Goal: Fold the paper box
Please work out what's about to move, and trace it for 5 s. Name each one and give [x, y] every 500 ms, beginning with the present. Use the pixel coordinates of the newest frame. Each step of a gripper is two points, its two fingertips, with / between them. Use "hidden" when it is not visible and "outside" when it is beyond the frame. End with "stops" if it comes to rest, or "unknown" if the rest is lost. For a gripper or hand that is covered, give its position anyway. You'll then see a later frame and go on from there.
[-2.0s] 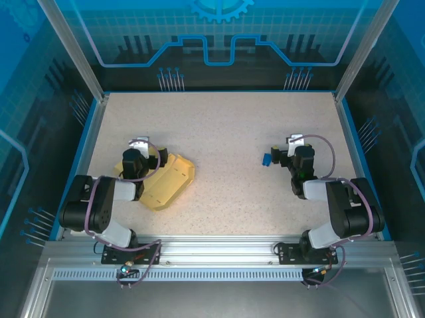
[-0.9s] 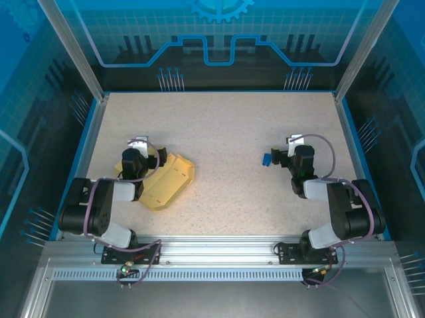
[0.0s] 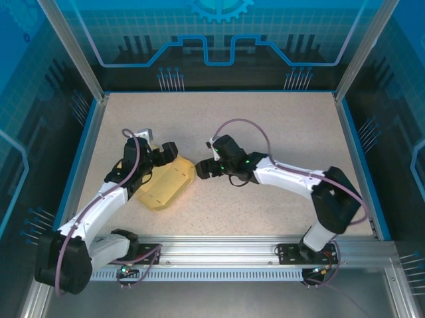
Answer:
yellow paper box: [155, 176] [155, 176] [163, 173] [193, 170] [218, 167] [217, 164] [215, 165] [215, 168] [217, 170] [218, 167] [218, 161]
robot's left gripper: [152, 152]/[172, 146] [140, 150]/[161, 143] [141, 151]/[162, 142] [165, 149]/[183, 145] [189, 140]/[205, 150] [209, 127]/[217, 148] [218, 138]/[221, 155] [219, 141]/[221, 150] [219, 142]/[219, 143] [210, 137]/[210, 138] [208, 134]/[208, 134]
robot's right gripper: [200, 168]/[218, 162] [188, 176]/[199, 175] [193, 173]/[194, 173] [241, 151]/[241, 151] [249, 146]/[250, 146] [246, 144]/[246, 144] [242, 143]/[242, 143] [241, 145]/[241, 144] [241, 146]/[242, 145] [238, 147]/[242, 140] [244, 147]/[248, 141]

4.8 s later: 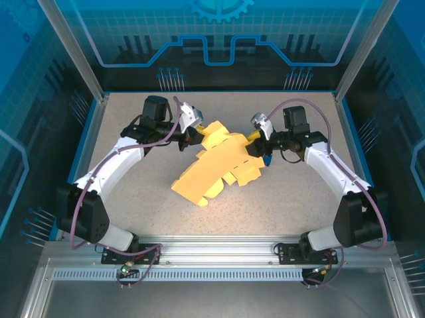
yellow paper box: [218, 163] [218, 160] [219, 156] [220, 152] [217, 156] [216, 158] [214, 158] [214, 159] [217, 165] [219, 171] [222, 173]
robot's left gripper: [208, 134]/[208, 135] [208, 133]/[208, 133] [207, 132]/[210, 141] [202, 135]/[208, 152] [202, 130]/[208, 144] [207, 137]/[207, 138] [206, 136]/[206, 136] [207, 136]/[208, 136] [207, 143]/[207, 143] [188, 142]/[198, 142] [206, 164]/[216, 167]
robot's right gripper: [243, 147]/[247, 140] [247, 145]/[247, 143] [249, 144]/[249, 144] [248, 143]/[249, 143] [247, 146]/[247, 146] [247, 144]/[247, 144] [243, 136]/[243, 136] [242, 135]/[242, 135] [243, 142]/[243, 142] [245, 154]/[245, 154] [250, 156]/[250, 156]

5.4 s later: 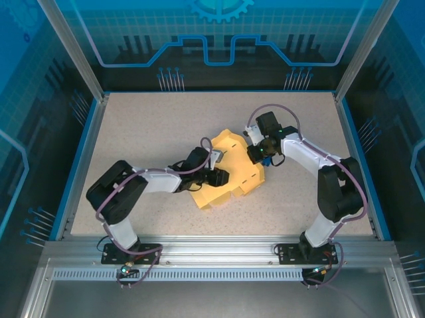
robot's left gripper: [221, 175]/[228, 177] [224, 174]/[228, 174] [224, 173]/[228, 173] [222, 172]/[228, 172] [204, 163]/[211, 161] [188, 163]/[198, 160] [197, 166]/[208, 167] [209, 155]/[221, 161] [205, 154]/[217, 159] [217, 162]/[224, 167] [219, 162]/[227, 168]
robot's right gripper: [251, 156]/[251, 156] [251, 156]/[251, 156] [236, 154]/[237, 154] [233, 155]/[234, 154] [240, 145]/[241, 145] [242, 145]/[242, 145] [238, 149]/[238, 149] [243, 153]/[243, 153] stops

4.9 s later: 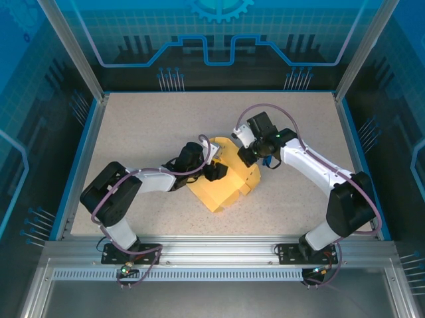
yellow paper box: [223, 174] [223, 175] [223, 175] [223, 175] [223, 175] [223, 175] [223, 176] [221, 180] [221, 183] [226, 176] [229, 172]
robot's left gripper: [219, 163]/[227, 168] [212, 152]/[222, 158] [216, 138]/[224, 142] [214, 137]/[224, 140] [226, 142]/[233, 146] [228, 147]/[234, 152] [211, 136]/[219, 144] [210, 139]/[218, 148] [212, 143]/[220, 152] [188, 138]/[200, 142] [176, 148]/[189, 147]

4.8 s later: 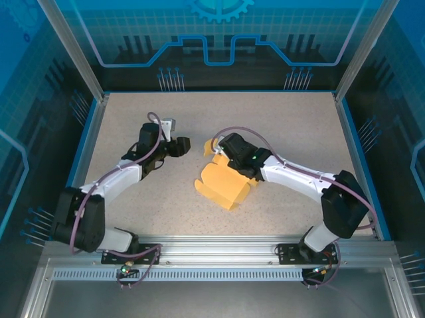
robot's left gripper: [175, 141]/[188, 141] [180, 146]/[192, 145] [185, 145]/[196, 145] [192, 149]/[203, 149] [196, 147]/[207, 148] [208, 151]/[218, 153] [213, 153]/[222, 156] [215, 152]/[224, 155] stops

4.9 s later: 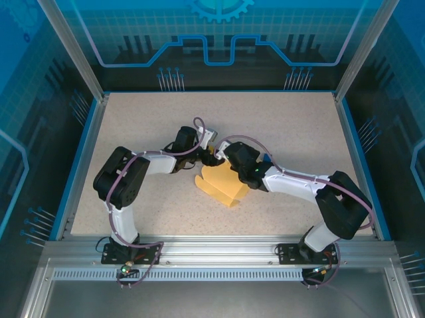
yellow paper box: [227, 174] [227, 176] [226, 178] [226, 180] [225, 179] [222, 180] stops
robot's left gripper: [216, 151]/[226, 156] [216, 151]/[225, 156] [216, 150]/[225, 157] [216, 148]/[226, 155] [217, 149]/[225, 155] [216, 151]/[223, 155] [211, 153]/[220, 159] [210, 152]/[220, 158] [211, 152]/[220, 157] [213, 152]/[218, 155] [214, 153]/[215, 153]
robot's right gripper: [243, 150]/[243, 150] [243, 151]/[243, 151] [243, 151]/[243, 151] [243, 154]/[243, 154] [244, 155]/[244, 155] [240, 155]/[240, 155] [234, 157]/[234, 157] [235, 156]/[235, 156] [234, 157]/[234, 157] stops

